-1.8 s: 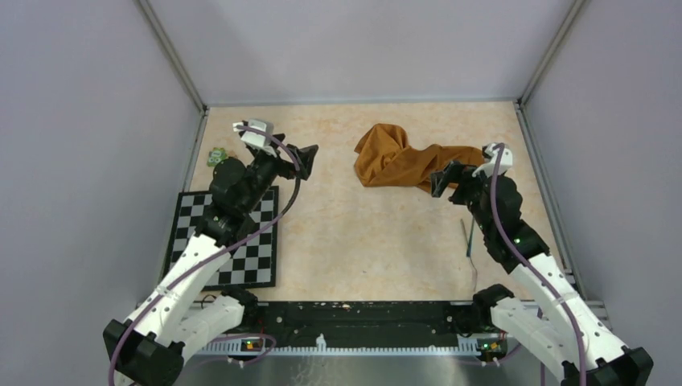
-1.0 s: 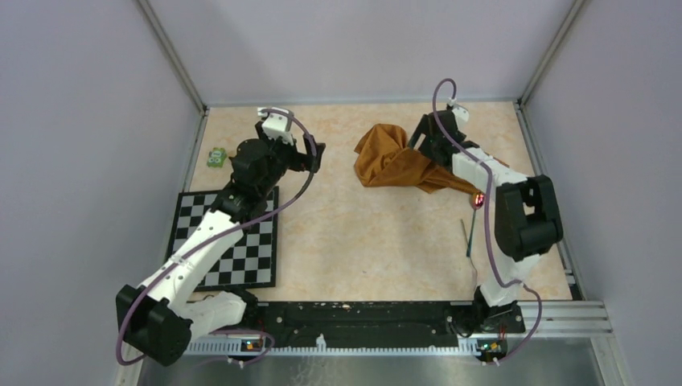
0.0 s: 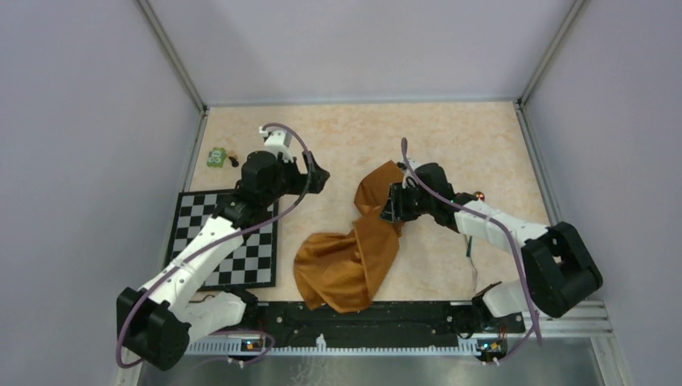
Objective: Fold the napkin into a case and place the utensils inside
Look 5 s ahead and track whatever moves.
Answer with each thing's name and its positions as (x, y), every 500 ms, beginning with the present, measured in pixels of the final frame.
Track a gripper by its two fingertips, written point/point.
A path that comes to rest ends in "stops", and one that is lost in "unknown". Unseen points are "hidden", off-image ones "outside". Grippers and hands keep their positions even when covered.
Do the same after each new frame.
brown cloth napkin: (354, 245) (357, 248) (360, 250) (363, 234) (365, 222) (365, 222) (367, 222) (370, 221) (372, 221) (372, 218) (369, 191)
robot's left gripper: (301, 173)/(328, 173) (315, 236)/(335, 232) (325, 247)/(336, 244) (334, 202)/(334, 202) (312, 217)/(335, 214) (289, 252)/(310, 248) (296, 250)/(304, 248) (303, 244)/(305, 244) (310, 240)/(310, 240) (308, 243)/(308, 243) (288, 182)/(288, 182)
robot's right gripper: (380, 216)/(389, 214) (370, 236)/(387, 230) (358, 238)/(376, 232) (395, 201)/(396, 201) (410, 208)/(410, 208) (409, 208)/(410, 208) (412, 211)/(426, 210) (410, 204)/(423, 204) (405, 201)/(422, 202) (414, 200)/(414, 200) (430, 160)/(430, 160)

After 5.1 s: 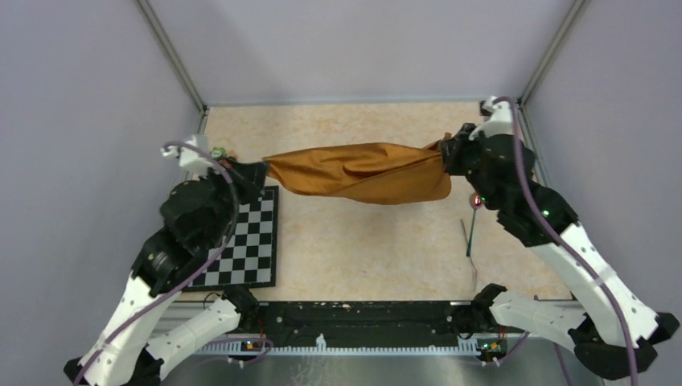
brown cloth napkin: (368, 173) (366, 206) (342, 150) (344, 191) (344, 192) (344, 192) (342, 192) (349, 192) (353, 196) stops
robot's left gripper: (267, 162)/(267, 162) (279, 152)/(279, 152) (279, 127)/(279, 127) (306, 236)/(306, 236) (309, 238)/(309, 238) (309, 236)/(309, 236) (304, 233)/(304, 233) (301, 210)/(301, 210) (305, 214)/(305, 214) (308, 220)/(308, 220) (310, 220)/(310, 220)
robot's right gripper: (443, 141)/(443, 141) (422, 152)/(422, 152) (406, 125)/(409, 125) (403, 205)/(422, 209) (400, 203)/(420, 208) (400, 206)/(419, 211) (407, 207)/(411, 208) (423, 177)/(423, 177) (427, 226)/(448, 231) (414, 222)/(433, 225) (414, 226)/(430, 222)

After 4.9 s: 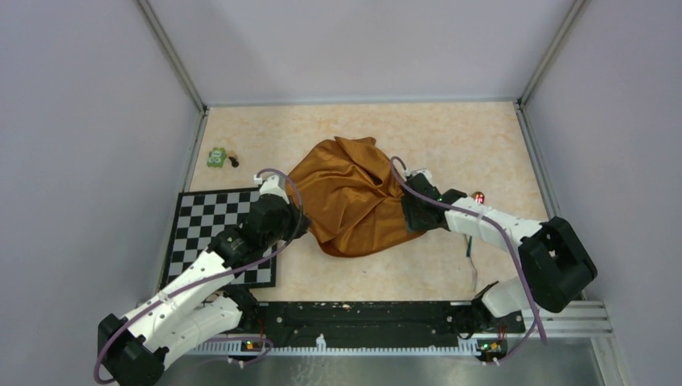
brown cloth napkin: (354, 198) (354, 198) (353, 168) (365, 193) (378, 212) (373, 188) stops
robot's left gripper: (310, 220)/(310, 220) (309, 220)/(309, 220) (278, 141)/(278, 141) (183, 114)/(183, 114) (292, 114)/(292, 114) (289, 130)/(309, 122) (309, 163)/(329, 153) (312, 203)/(336, 192) (294, 212)/(318, 197) (292, 218)/(315, 202) (287, 224)/(312, 208)
robot's right gripper: (414, 226)/(430, 223) (426, 219)/(427, 219) (444, 144)/(444, 144) (511, 139)/(511, 139) (481, 120)/(481, 121) (447, 125)/(462, 130) (419, 155)/(438, 160) (431, 214)/(451, 226) (443, 237)/(456, 247) (441, 241)/(453, 251) (444, 245)/(448, 248)

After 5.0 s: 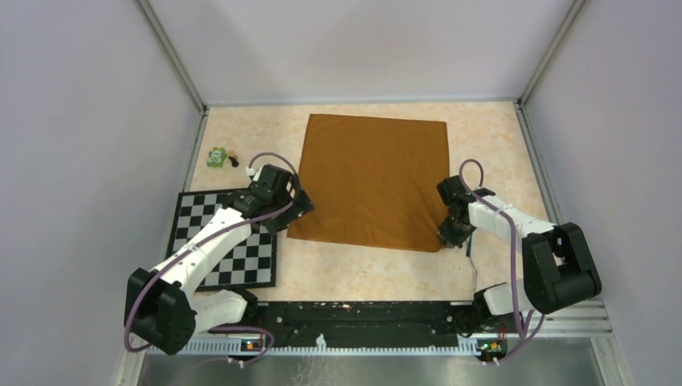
brown cloth napkin: (372, 183) (373, 183) (373, 184) (373, 184) (373, 188) (371, 217) (374, 222) (380, 204) (382, 202) (381, 210) (379, 213)
robot's left gripper: (287, 225)/(312, 209) (288, 242)/(300, 231) (287, 240)/(299, 229) (290, 238)/(294, 234) (293, 215)/(293, 215) (254, 181)/(254, 181) (298, 128)/(298, 128) (319, 140)/(319, 140) (311, 197)/(311, 197) (308, 233)/(308, 233) (306, 234)/(306, 234)
robot's right gripper: (446, 246)/(446, 246) (449, 246)/(449, 246) (448, 245)/(449, 245) (449, 245)/(449, 245) (448, 221)/(448, 221) (497, 195)/(497, 195) (453, 146)/(453, 146) (439, 140)/(440, 140) (443, 189)/(443, 189) (448, 219)/(448, 219) (457, 221)/(457, 221)

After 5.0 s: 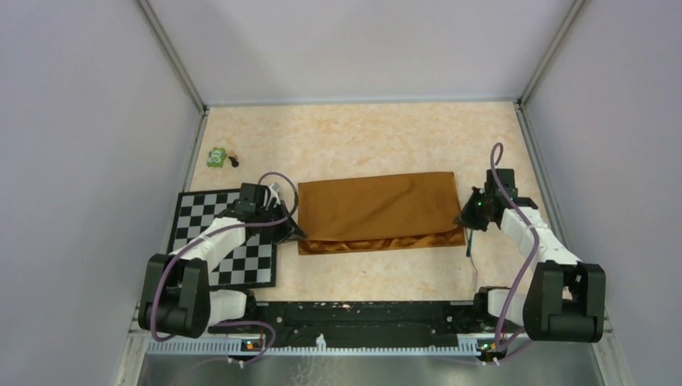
robot's left gripper: (306, 236)/(306, 236) (307, 247)/(307, 247) (306, 246)/(306, 246) (310, 255)/(310, 255) (307, 257)/(311, 255) (302, 232)/(319, 222) (308, 224)/(327, 212) (299, 221)/(321, 209) (291, 244)/(307, 238) (288, 260)/(299, 256) (291, 258)/(293, 257)
robot's right gripper: (457, 222)/(457, 222) (456, 230)/(456, 230) (459, 228)/(459, 228) (457, 229)/(458, 229) (457, 228)/(459, 229) (444, 208)/(460, 219) (436, 219)/(453, 229) (433, 225)/(453, 235) stops

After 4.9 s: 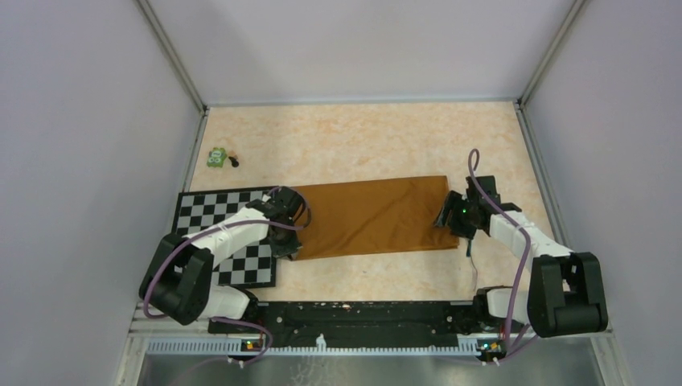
brown cloth napkin: (372, 218) (372, 218) (373, 211) (373, 208) (373, 208) (373, 208) (374, 208) (378, 207) (396, 206) (371, 211) (360, 213)
robot's left gripper: (292, 258)/(292, 258) (295, 216)/(310, 211) (301, 189)/(305, 186) (297, 183)/(312, 175) (301, 212)/(322, 206) (304, 210)/(325, 207) (304, 210)/(325, 207) (302, 210)/(323, 208) (302, 211)/(323, 208) (286, 208)/(309, 204) (283, 215)/(307, 209)
robot's right gripper: (434, 225)/(450, 232) (425, 187)/(441, 194) (427, 177)/(438, 183) (430, 173)/(446, 180) (431, 201)/(452, 206) (436, 207)/(454, 209) (437, 209)/(450, 210) (443, 205)/(443, 205) (463, 193)/(463, 193) (389, 185)/(389, 185) (346, 207)/(347, 207)

